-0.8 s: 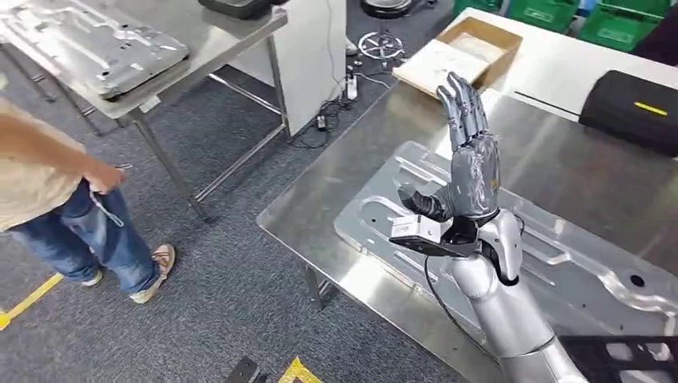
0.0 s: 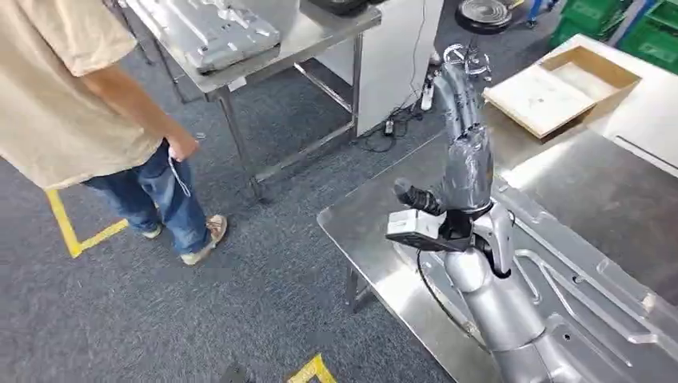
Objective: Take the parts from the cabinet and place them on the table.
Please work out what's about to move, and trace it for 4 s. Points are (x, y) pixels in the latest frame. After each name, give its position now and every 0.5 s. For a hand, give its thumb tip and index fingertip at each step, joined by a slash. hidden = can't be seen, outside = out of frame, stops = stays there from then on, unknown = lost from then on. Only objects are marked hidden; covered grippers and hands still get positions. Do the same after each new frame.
white handheld controller with strap: (183, 146) (223, 123) (235, 124) (293, 87) hidden hidden hidden hidden hidden
white handheld controller with strap: hidden hidden hidden (133, 113) hidden hidden (409, 182) (437, 176) (479, 175)
right robot hand: (398, 186)/(435, 77) (393, 189)/(430, 83) (390, 194)/(428, 86) (389, 196)/(427, 90) (388, 199)/(425, 95) (383, 206)/(418, 104) (379, 211)/(410, 110) (375, 210)/(404, 110) (374, 208)/(403, 109)
human hand on the right: (194, 140)/(196, 149) (234, 115)/(235, 125) (247, 118)/(251, 129) (292, 83)/(300, 93) outside outside outside outside outside
human hand on the left: outside outside outside (140, 107)/(129, 119) outside outside (392, 177)/(399, 187) (427, 168)/(433, 180) (470, 164)/(475, 177)

